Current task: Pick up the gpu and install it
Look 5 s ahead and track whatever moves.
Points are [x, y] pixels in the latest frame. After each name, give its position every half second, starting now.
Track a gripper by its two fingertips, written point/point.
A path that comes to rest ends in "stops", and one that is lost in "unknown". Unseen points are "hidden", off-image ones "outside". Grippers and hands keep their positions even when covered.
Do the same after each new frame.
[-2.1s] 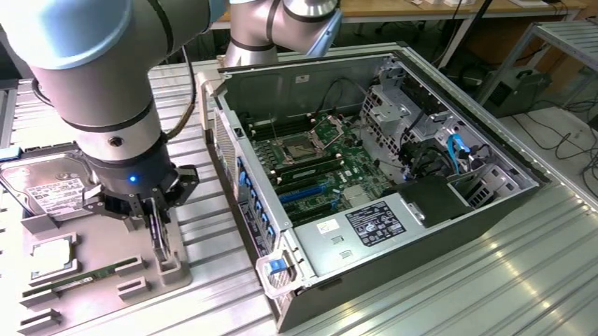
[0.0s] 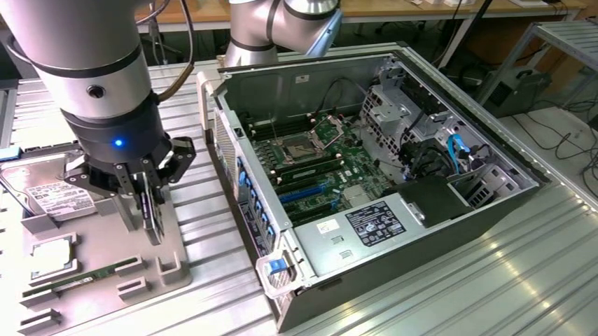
graphics card: [150, 207] [150, 206] [149, 204] [148, 203] [148, 202] [147, 201] [147, 199] [147, 199] [146, 196] [144, 193] [143, 190]
gripper: [159, 199]/[145, 203] [158, 198]/[144, 201] [158, 196]/[143, 200] [158, 195]/[143, 199] [157, 194]/[142, 198] [157, 194]/[142, 197] [157, 193]/[142, 196] [156, 192]/[141, 196] [156, 191]/[141, 194] [155, 188]/[140, 191] [154, 184]/[138, 188]

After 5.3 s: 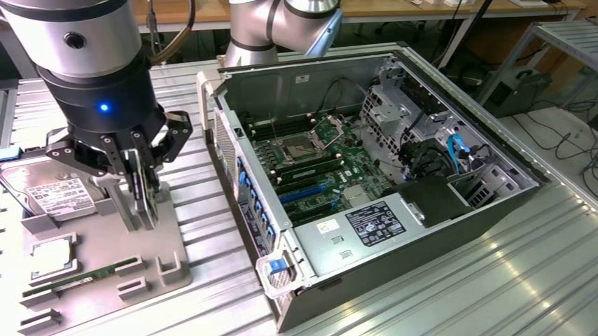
graphics card: [142, 188] [140, 184] [139, 180] [136, 175] [134, 169] [132, 164] [130, 158] [128, 152] [126, 145] [123, 139] [121, 133]
gripper: [153, 182]/[137, 186] [152, 179]/[136, 183] [151, 176]/[135, 179] [150, 172]/[133, 175] [148, 168]/[132, 171] [147, 165]/[130, 168] [145, 159]/[128, 163] [144, 154]/[126, 157] [142, 148]/[123, 151] [139, 140]/[120, 144] [137, 135]/[118, 139]

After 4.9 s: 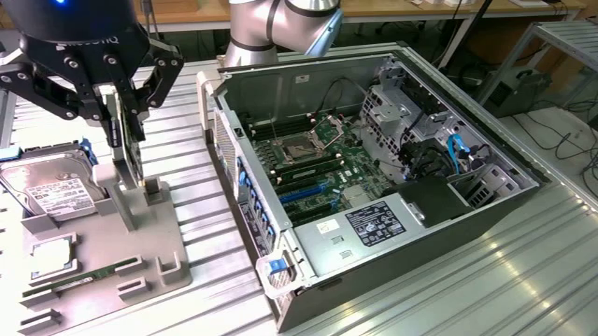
graphics card: [121, 133] [120, 129] [119, 123] [117, 117] [117, 114] [119, 113] [124, 112] [134, 110] [141, 110] [147, 109] [155, 108]
gripper: [138, 136]/[119, 140] [136, 131]/[116, 134] [134, 124]/[114, 128] [132, 118]/[111, 121] [132, 117]/[111, 120] [134, 117]/[113, 120] [140, 116]/[120, 119] [150, 114]/[130, 117] [155, 113]/[136, 116] [159, 112]/[140, 116] [166, 112]/[146, 114]

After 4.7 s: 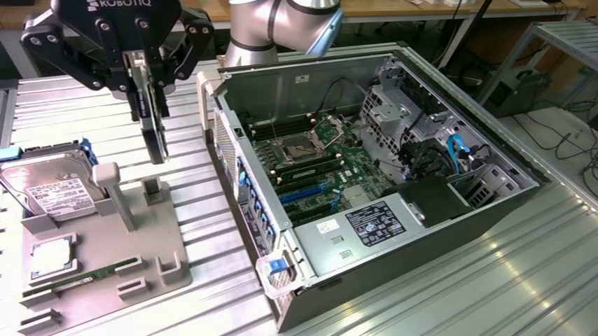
graphics card: [149, 108] [158, 108] [166, 107] [173, 105] [182, 105] [188, 103] [195, 102] [202, 102] [207, 101] [213, 100] [220, 100]
gripper: [161, 112]/[142, 115] [169, 111]/[150, 114] [175, 110]/[157, 113] [183, 109]/[164, 112] [190, 108]/[171, 110] [195, 107]/[177, 110] [201, 106]/[184, 108] [207, 105]/[190, 107] [212, 104]/[195, 107] [218, 103]/[201, 106] [224, 102]/[207, 105]

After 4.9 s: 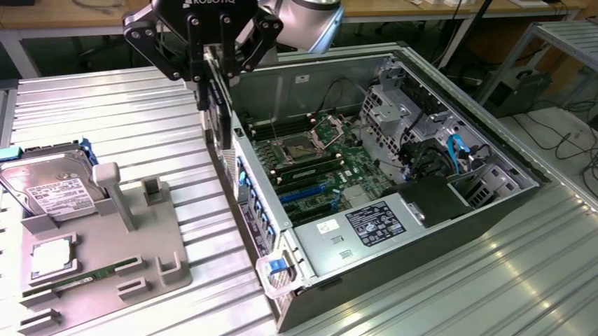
graphics card: [219, 100] [225, 99] [231, 99] [238, 98] [244, 97] [251, 97] [258, 96] [265, 95] [272, 94] [279, 93] [286, 92]
gripper: [222, 102]/[205, 105] [230, 101]/[214, 104] [236, 100]/[220, 103] [242, 99]/[226, 102] [247, 98]/[232, 101] [253, 98]/[237, 100] [259, 97]/[243, 99] [266, 96]/[250, 98] [272, 94]/[257, 97] [279, 93]/[264, 96] [285, 93]/[270, 95]

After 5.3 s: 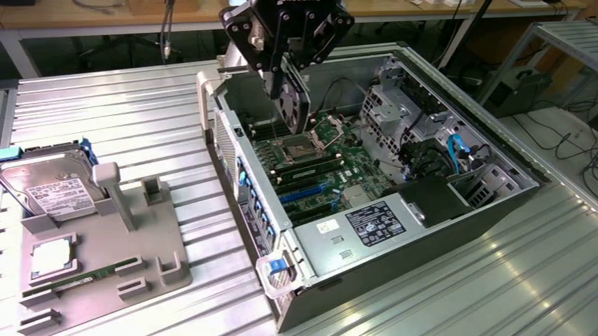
graphics card: [290, 91] [296, 91] [302, 91] [307, 90] [313, 89] [319, 88] [325, 87] [335, 86] [340, 85] [347, 85] [354, 84]
gripper: [288, 92]/[274, 94] [294, 91]/[280, 93] [301, 90]/[287, 92] [306, 89]/[292, 91] [312, 88]/[298, 90] [317, 88]/[303, 90] [322, 87]/[309, 89] [329, 86]/[317, 88] [335, 85]/[322, 87] [341, 84]/[328, 86] [348, 83]/[336, 85]

